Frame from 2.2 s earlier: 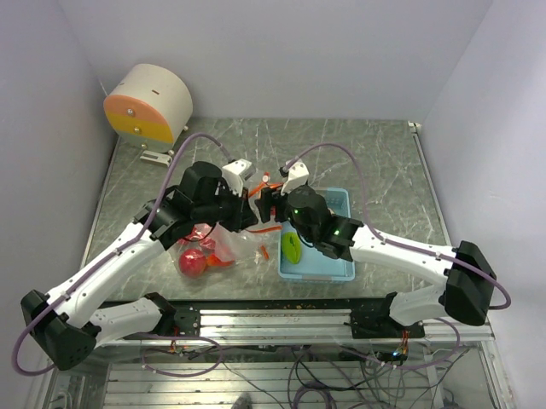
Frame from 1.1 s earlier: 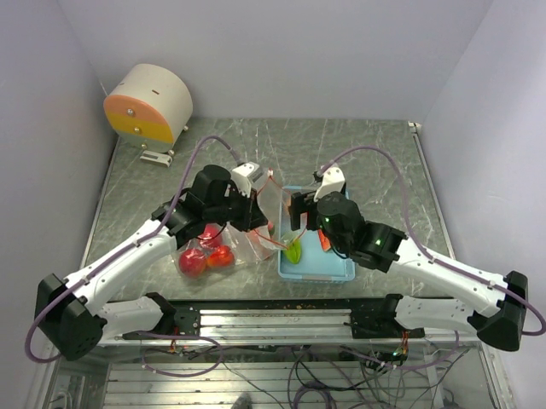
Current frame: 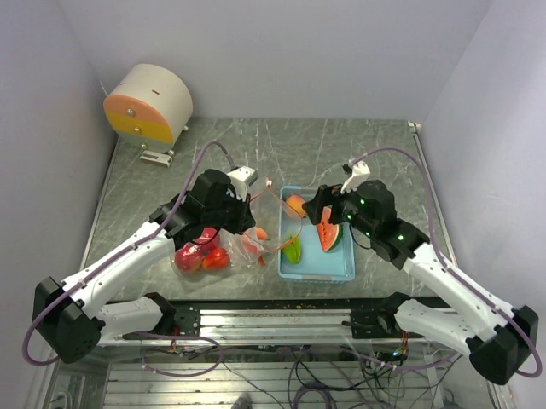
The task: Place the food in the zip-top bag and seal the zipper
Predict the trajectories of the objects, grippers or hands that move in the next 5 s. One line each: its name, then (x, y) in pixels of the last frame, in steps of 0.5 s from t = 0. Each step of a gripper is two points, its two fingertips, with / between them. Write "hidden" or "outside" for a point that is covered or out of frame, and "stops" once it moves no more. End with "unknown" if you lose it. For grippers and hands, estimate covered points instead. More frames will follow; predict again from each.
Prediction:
clear zip-top bag with orange zipper: (268, 221) (268, 221) (267, 221) (265, 221) (266, 221) (265, 221) (261, 221) (257, 218) (254, 215) (258, 217) (262, 216)
watermelon slice: (328, 231) (328, 231) (327, 227) (323, 222) (320, 205) (306, 205) (283, 218) (277, 215) (268, 212) (262, 216) (261, 220)
small orange peach: (258, 235) (259, 234) (260, 233) (259, 233) (259, 234) (260, 234) (261, 232) (250, 229) (239, 227) (242, 231) hidden
orange peach with leaf: (295, 206) (296, 206) (304, 205) (302, 207) (302, 211) (305, 213) (311, 210) hidden hidden hidden hidden
robot's right gripper: (304, 204)/(329, 199) (318, 219)/(347, 217) (314, 230)/(341, 227) (326, 226)/(334, 226) (333, 207)/(344, 206) (314, 209)/(321, 202) (287, 234)/(290, 226) (289, 220)/(296, 216) (264, 211)/(273, 206) (254, 219)/(285, 205) (284, 212)/(318, 204)

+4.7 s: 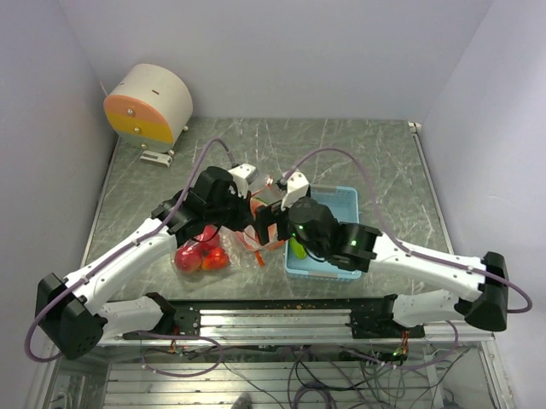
small orange peach: (243, 233) hidden hidden hidden hidden hidden hidden hidden hidden (237, 228) (232, 230)
orange peach with leaf: hidden (313, 214) (313, 215) (311, 215) (290, 220) (269, 224) (259, 222) (257, 218) (260, 221) (260, 225) (260, 229)
robot's left gripper: (253, 220)/(253, 220) (250, 216)/(250, 216) (248, 216)/(248, 216) (246, 216)/(246, 216) (246, 216)/(246, 216) (247, 217)/(247, 217) (247, 217)/(247, 217) (247, 217)/(247, 217) (249, 215)/(249, 215) (249, 209)/(249, 209) (248, 215)/(248, 215)
robot's right gripper: (253, 221)/(284, 206) (307, 202)/(341, 201) (310, 211)/(339, 211) (302, 216)/(327, 215) (301, 207)/(319, 205) (271, 230)/(282, 215) (263, 211)/(281, 203) (250, 211)/(279, 197) (281, 211)/(312, 202) (299, 226)/(330, 225) (283, 230)/(306, 221)

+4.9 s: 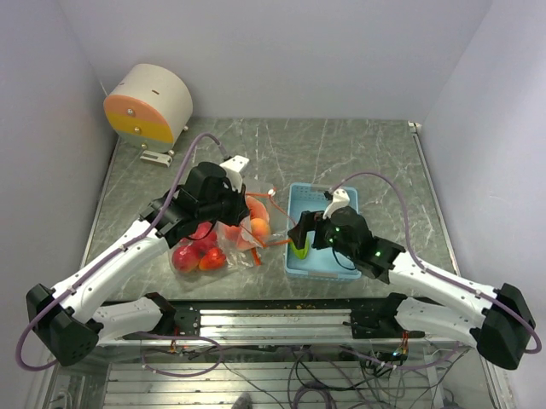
green starfruit: (299, 243) (299, 243) (299, 243) (301, 242) (308, 239) (312, 212) (290, 209) (266, 216) (268, 222) (271, 227) (272, 228)
robot's right gripper: (289, 232)/(314, 227) (294, 221)/(320, 216) (304, 227)/(333, 228) (293, 241)/(319, 240) (298, 242)/(312, 240) (305, 210)/(318, 206) (259, 245)/(267, 233) (256, 222)/(274, 212) (244, 226)/(273, 210) (274, 233)/(305, 224) (293, 225)/(308, 223)

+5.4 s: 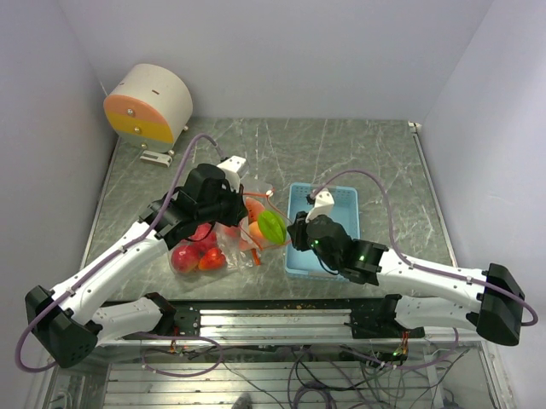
clear zip-top bag with orange zipper: (254, 216) (249, 210) (247, 207) (253, 205) (263, 204) (265, 214) (268, 213) (268, 213) (270, 210) stops
watermelon slice: (252, 220) (247, 213) (245, 208) (254, 205) (265, 201) (264, 211) (266, 211) (267, 211) (271, 207) (274, 203) (276, 205)
small orange peach: (230, 228) (227, 220) (226, 215) (229, 216) hidden hidden hidden hidden hidden hidden hidden
orange peach with leaf: (258, 232) (256, 223) (256, 218) (261, 218) (265, 219) (262, 228) (264, 227) (264, 226) (267, 224) (270, 223) (273, 226)
green starfruit: (272, 227) (268, 219) (267, 214) (266, 211) (255, 202) (253, 210) (255, 210) (256, 209) (259, 207) stops
robot's left gripper: (247, 212)/(247, 212) (241, 205)/(241, 205) (244, 199)/(244, 199) (247, 204)/(247, 204) (248, 214)/(248, 214) (254, 219)/(254, 219) (258, 215)/(258, 215) (258, 216)/(258, 216) (257, 216)/(257, 216) (246, 208)/(268, 220) (198, 194)/(223, 220)
robot's right gripper: (289, 227)/(294, 226) (280, 189)/(282, 188) (270, 207)/(285, 198) (277, 192)/(278, 192) (265, 182)/(266, 181) (267, 205)/(282, 197) (263, 192)/(280, 187) (256, 190)/(273, 187) (263, 191)/(265, 190) (275, 184)/(277, 184) (279, 177)/(280, 177)

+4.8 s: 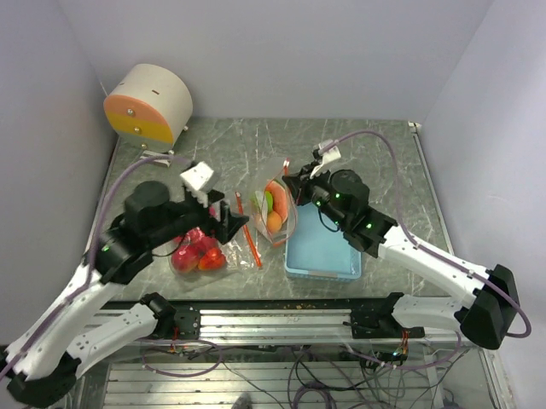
clear zip-top bag with orange zipper: (274, 205) (274, 218) (263, 243) (270, 252) (275, 257) (270, 254) (250, 244) (247, 246) (244, 245) stops
watermelon slice: (276, 201) (275, 211) (260, 239) (268, 248) (271, 253) (266, 248) (249, 241) (249, 243) (247, 241) stops
small orange peach: hidden hidden (241, 250) (243, 257) (249, 262) (246, 257) (229, 255) (230, 261) stops
orange peach with leaf: (272, 222) (275, 233) (277, 260) (281, 270) (287, 273) (284, 266) (269, 257) (270, 259) (269, 254) stops
green starfruit: (264, 203) (262, 215) (254, 254) (258, 264) (263, 268) (262, 263) (251, 256) stops
robot's left gripper: (225, 196)/(247, 217) (201, 193)/(225, 219) (218, 200)/(234, 229) (246, 203)/(255, 233) (264, 214)/(267, 236) (268, 229)/(268, 229) (253, 220)/(253, 220) (252, 220)/(252, 220) (251, 218)/(251, 218) stops
robot's right gripper: (283, 177)/(284, 176) (270, 188)/(270, 187) (270, 220)/(269, 218) (272, 229)/(271, 227) (274, 236)/(274, 234) (274, 234)/(273, 232) (275, 225)/(276, 198) (261, 209)/(264, 189) (245, 215)/(246, 202) (246, 213)/(247, 210) (245, 210)/(245, 205)

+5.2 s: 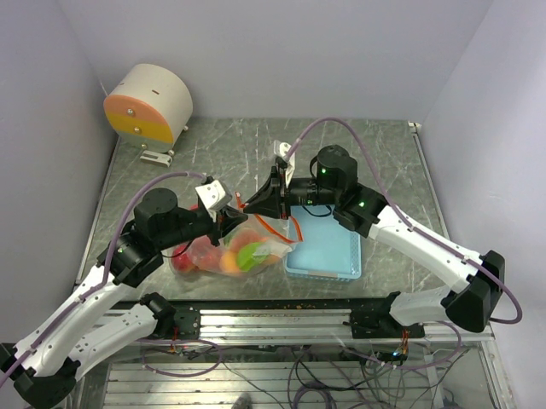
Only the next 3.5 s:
clear zip-top bag with orange zipper: (242, 245) (240, 244) (237, 240) (230, 233) (220, 225) (217, 221) (242, 221) (261, 221)
watermelon slice: (246, 240) (243, 241) (237, 238) (228, 230) (213, 224) (212, 220) (240, 219) (260, 219)
small orange peach: (230, 262) (227, 264) (226, 261) (224, 254) (210, 249) (202, 241) (229, 222) (248, 209)
orange peach with leaf: (270, 252) (267, 250) (263, 245) (257, 239) (242, 229) (228, 222) (244, 233) (255, 242)
green starfruit: (253, 256) (249, 255) (245, 252) (235, 245) (223, 236) (219, 223) (242, 218) (258, 214)
robot's left gripper: (247, 217)/(247, 217) (243, 217)/(243, 217) (231, 213)/(231, 213) (198, 200)/(198, 200) (184, 195)/(184, 195) (189, 179)/(219, 183) (199, 181)/(229, 188) (199, 184)/(229, 191)
robot's right gripper: (244, 208)/(244, 206) (248, 212)/(249, 209) (255, 216)/(256, 213) (268, 218)/(269, 215) (283, 207)/(285, 204) (286, 202)/(315, 189) (290, 201)/(320, 193) (294, 200)/(326, 192)

